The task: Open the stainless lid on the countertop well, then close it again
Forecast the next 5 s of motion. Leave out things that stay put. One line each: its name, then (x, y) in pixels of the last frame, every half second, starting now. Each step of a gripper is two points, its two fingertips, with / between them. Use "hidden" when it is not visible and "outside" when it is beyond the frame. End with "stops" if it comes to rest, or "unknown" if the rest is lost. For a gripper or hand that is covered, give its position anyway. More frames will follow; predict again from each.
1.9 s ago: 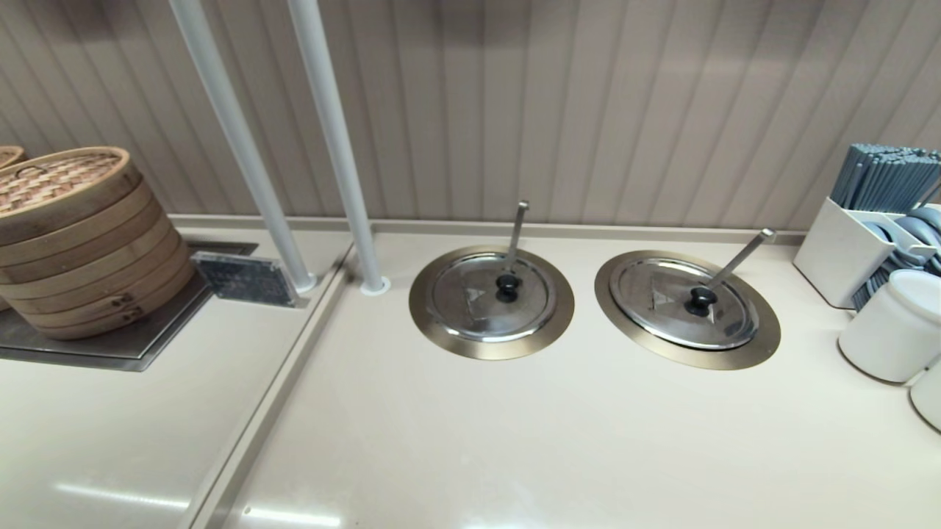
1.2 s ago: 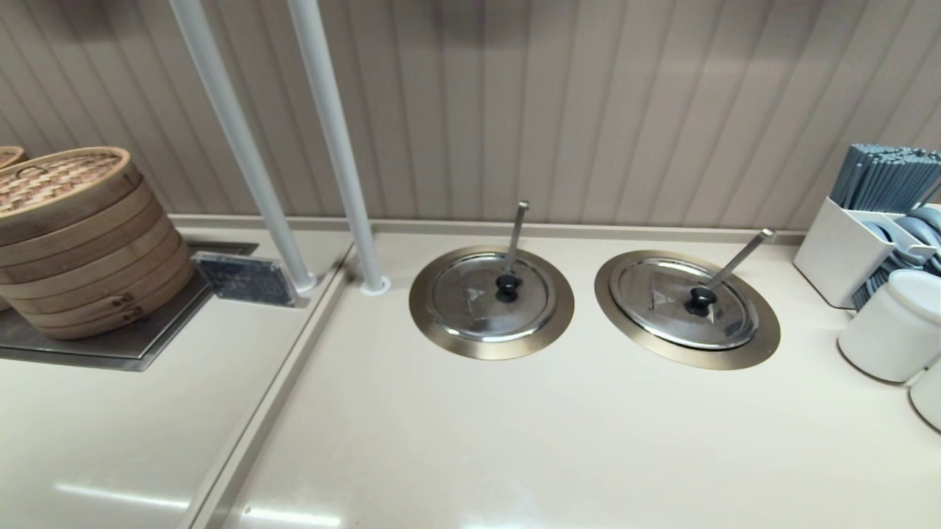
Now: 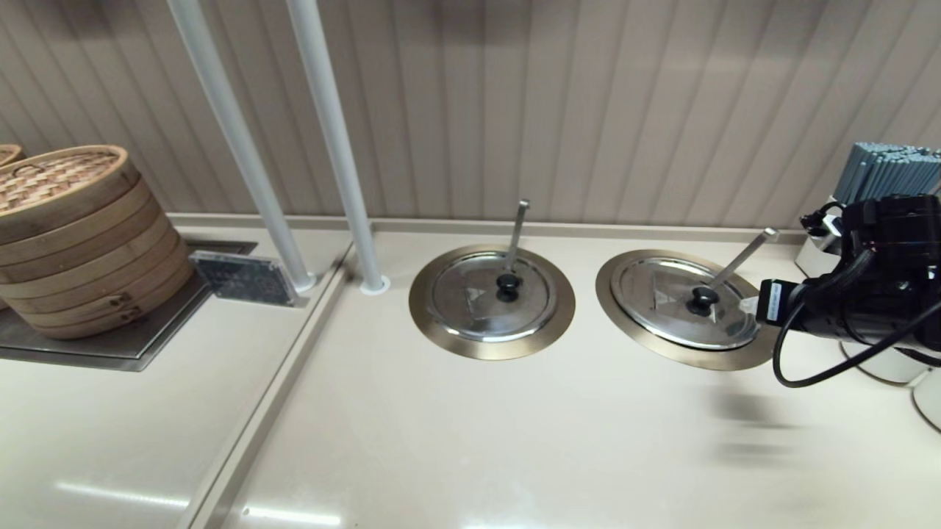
robot's right gripper: (747, 309)/(771, 314) (720, 295)/(765, 305) (713, 282)/(758, 292) (711, 268)/(752, 280) (706, 265)/(745, 277) (703, 256)/(741, 268) (705, 273)/(745, 287) (697, 260)/(742, 263) (689, 279)/(733, 282) (685, 284)/(728, 288) (677, 288)/(719, 291)

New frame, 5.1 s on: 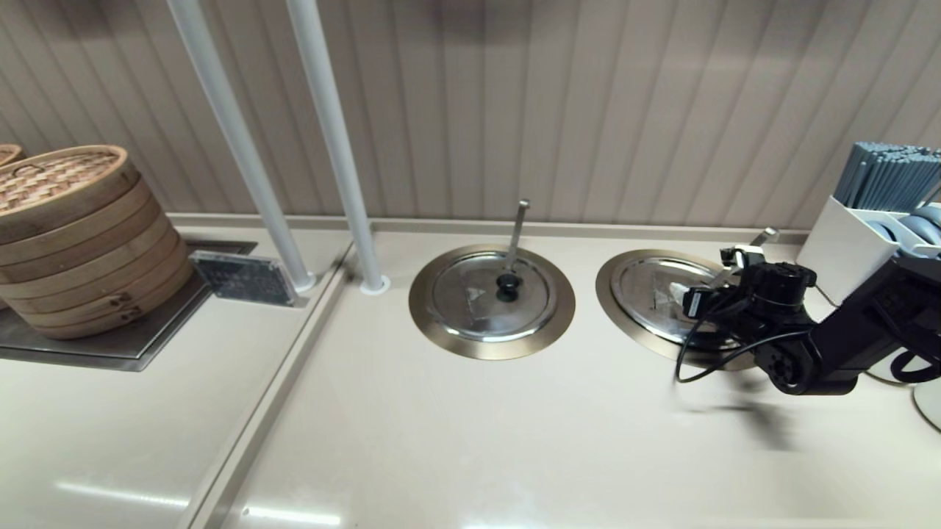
hinged stainless lid with black knob: (687, 301) (687, 301) (684, 299) (681, 296) (675, 294) (668, 292) stops
robot's right gripper: (674, 288)/(716, 292) (668, 289)/(709, 293) (670, 280)/(713, 284) (661, 266)/(704, 269) (641, 251)/(684, 255) (614, 244)/(657, 247) (585, 245)/(627, 246) (587, 219)/(631, 223) (655, 219)/(701, 225) (704, 241)/(749, 253) (704, 243)/(746, 255)

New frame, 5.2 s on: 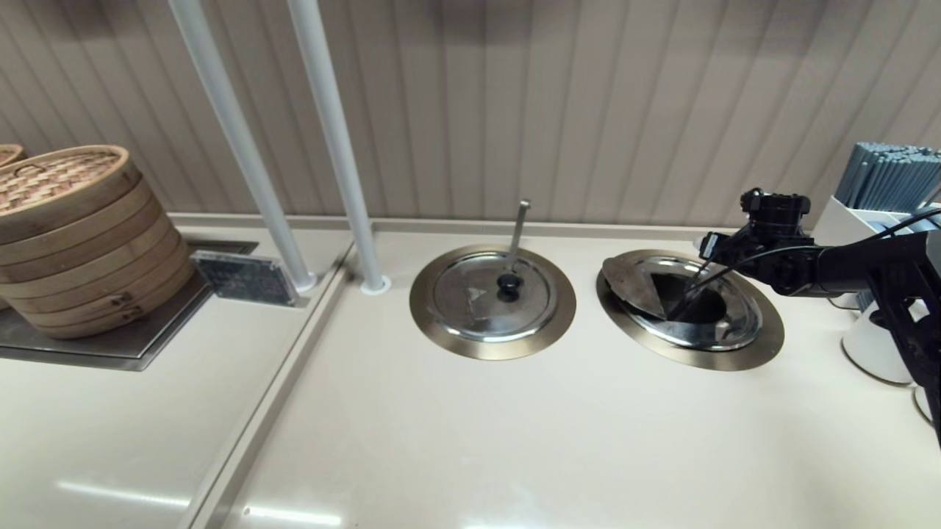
long-handled steel ladle: (722, 263) (719, 263) (709, 263) (710, 257) (715, 245) (714, 234) (711, 235) (720, 239) (726, 244) (729, 251) (716, 251)
robot's right gripper: (700, 244)/(741, 255) (689, 247)/(729, 257) (701, 250)/(712, 252) (709, 244)/(711, 245) (718, 233)/(719, 234) (719, 208)/(721, 208) (710, 217)/(712, 217) (736, 213)/(738, 213) (710, 209)/(711, 209) (709, 234)/(711, 234) (745, 225)/(747, 225)

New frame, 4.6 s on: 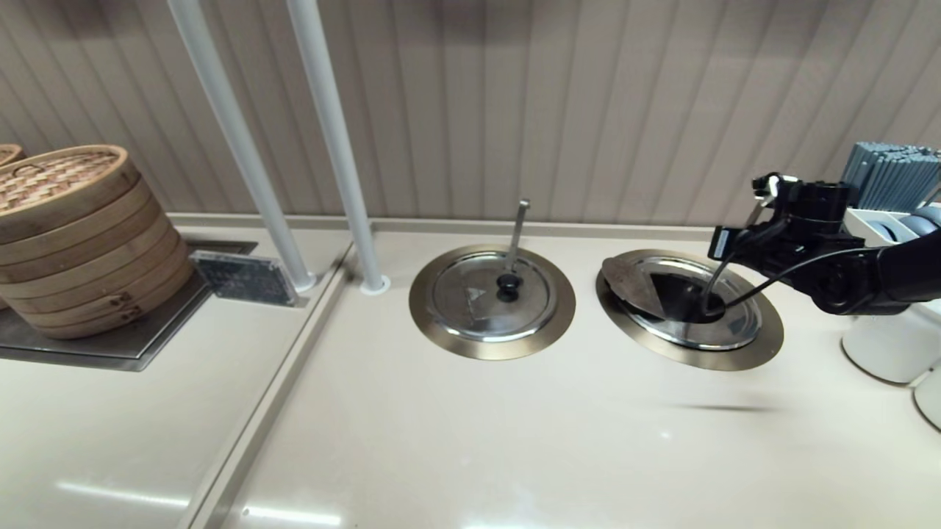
long-handled steel ladle: (729, 253) (712, 250) (696, 248) (723, 255) (729, 251) (709, 247) (687, 248) (696, 254) (700, 259) (708, 265) (718, 267)
robot's right gripper: (722, 237)/(724, 238) (740, 219)/(742, 220) (687, 217)/(689, 217) (711, 241)/(713, 242) (731, 229)/(733, 229) (690, 227)/(692, 227) (687, 230)/(689, 230) (689, 232)/(713, 235) (682, 237)/(725, 242) (685, 246)/(736, 253) (687, 262)/(743, 272)

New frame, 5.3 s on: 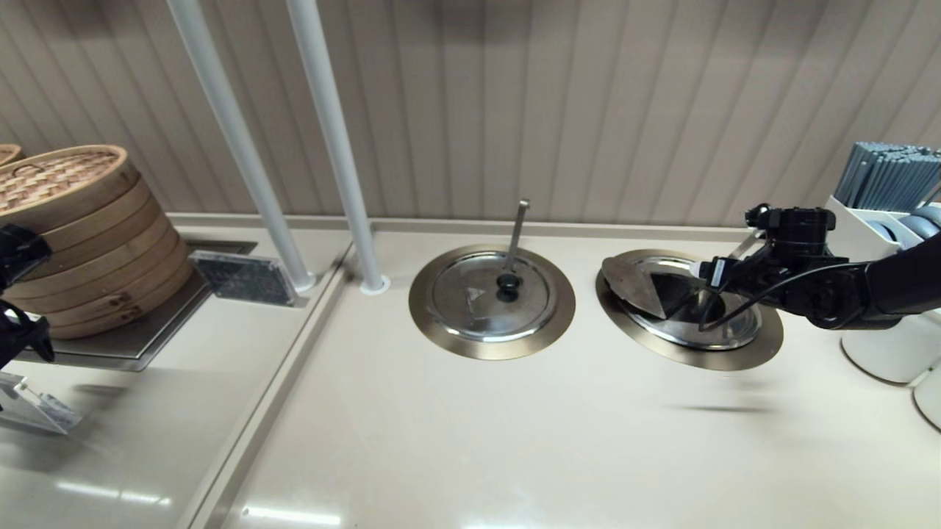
hinged stainless lid with black knob: (662, 295) (662, 295) (662, 295) (662, 295) (662, 295) (662, 295) (662, 295) (665, 293) (670, 292) (678, 295) (687, 301)
robot's right gripper: (692, 269)/(752, 281) (667, 276)/(735, 277) (662, 308)/(730, 278) (621, 332)/(680, 295) (597, 323)/(651, 288) (600, 315)/(653, 283) (605, 313)/(658, 281) (616, 303)/(671, 272) (627, 294)/(684, 264) (649, 283)/(710, 254) (687, 281)/(755, 256)

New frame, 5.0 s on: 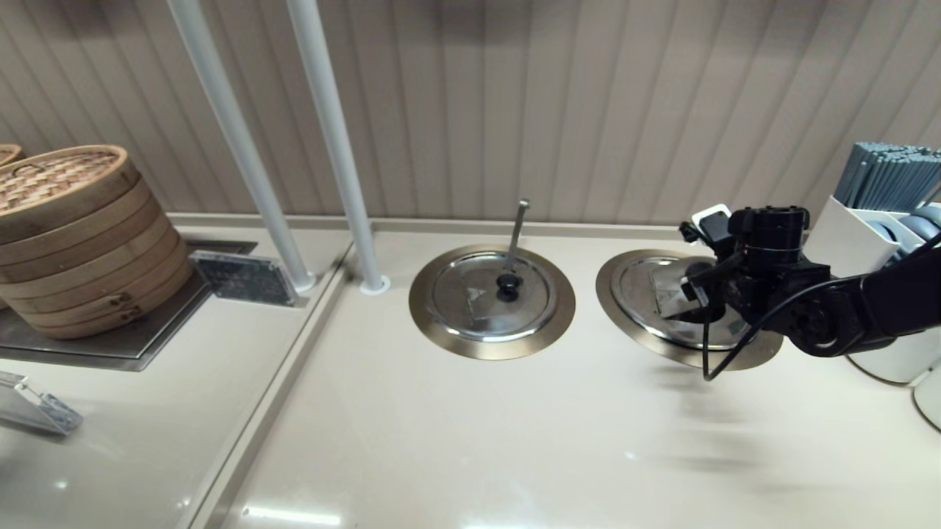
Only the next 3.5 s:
robot's right gripper: (687, 281)/(755, 256) (723, 272)/(800, 249) (750, 278)/(795, 269) (872, 337)/(874, 337) outside outside outside outside

